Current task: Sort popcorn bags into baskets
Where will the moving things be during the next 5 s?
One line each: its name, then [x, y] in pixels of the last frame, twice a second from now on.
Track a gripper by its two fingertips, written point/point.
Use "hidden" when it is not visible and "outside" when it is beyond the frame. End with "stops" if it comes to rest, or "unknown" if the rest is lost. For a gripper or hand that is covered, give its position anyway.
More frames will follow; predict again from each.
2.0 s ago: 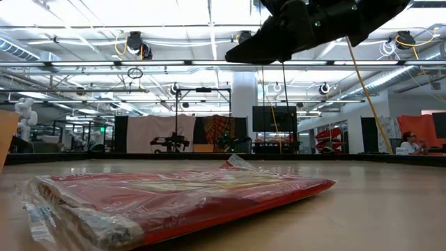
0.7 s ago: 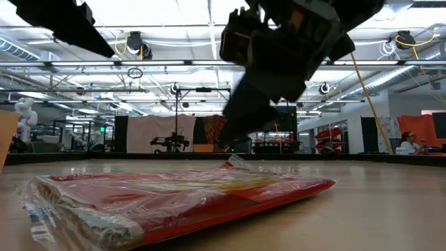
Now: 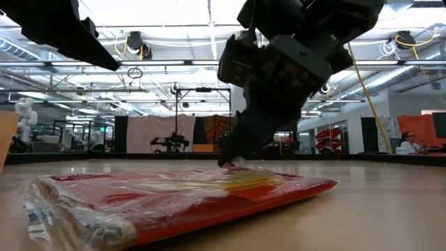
red popcorn bag: [176, 198] [186, 195] [197, 190] [198, 190] [203, 185] [216, 165] [239, 145] [248, 132] [239, 115] [221, 105] [169, 99]
robot's left gripper: [119, 68]/[114, 64] [132, 59]/[128, 55] [163, 62]/[163, 56] [168, 98]/[167, 92] [170, 103]/[169, 97] [202, 110]/[205, 100] [212, 120]/[217, 91] [225, 110]/[225, 109] [226, 106]/[233, 95] [211, 86]/[211, 85] [162, 86]/[161, 86]
robot's right gripper: [221, 150]/[218, 160] [229, 171]/[228, 171] [220, 91]/[220, 91] [215, 133]/[215, 140] [215, 169]/[214, 170] [224, 117]/[224, 117] [226, 99]/[226, 99] [222, 79]/[222, 79] [226, 55]/[226, 55] [231, 43]/[231, 44] [207, 46]/[213, 59]

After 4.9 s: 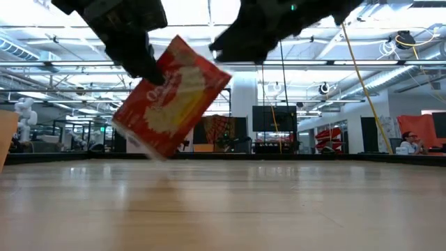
red popcorn bag: [169, 99] [167, 102] [171, 107] [176, 113] [105, 84] hidden hidden hidden hidden hidden hidden
robot's left gripper: [164, 83]/[164, 83] [161, 87]/[160, 86] [157, 105]/[153, 99] [156, 105]/[156, 103] [92, 73]/[91, 72] outside outside outside outside [84, 27]/[77, 23] [118, 19]/[116, 18]
robot's right gripper: [211, 40]/[216, 53] [186, 83]/[188, 88] [194, 100]/[194, 101] [199, 108]/[200, 109] [207, 105]/[209, 108] [219, 120]/[218, 121] [211, 97]/[207, 100] [210, 95]/[206, 98] [209, 94]/[206, 98] [227, 23]/[225, 28] [273, 30]/[272, 30]

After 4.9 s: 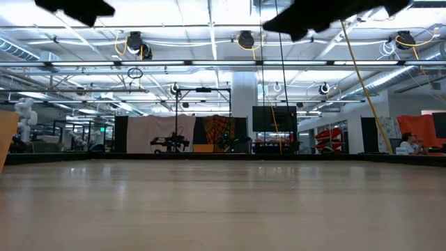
robot's left gripper: [113, 8]/[113, 8] [132, 50]/[131, 50] [140, 62]/[139, 62] [131, 68]/[131, 68] [124, 73]/[124, 73] [123, 77]/[123, 77] [113, 73]/[113, 73] [111, 68]/[111, 68] [112, 64]/[112, 64] [110, 60]/[110, 60] [109, 61]/[108, 60]
robot's right gripper: [261, 19]/[261, 20] [303, 55]/[303, 55] [329, 74]/[329, 74] [340, 70]/[340, 70] [351, 64]/[351, 64] [360, 59]/[360, 59] [357, 62]/[357, 62] [355, 41]/[355, 41] stops

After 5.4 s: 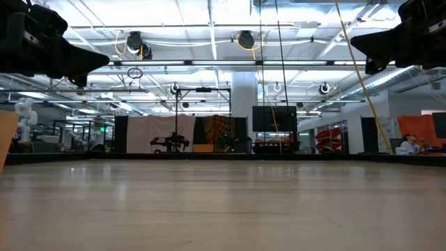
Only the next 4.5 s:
robot's right gripper: [356, 41]/[356, 41] [356, 41]/[356, 41] [357, 65]/[357, 65] stops

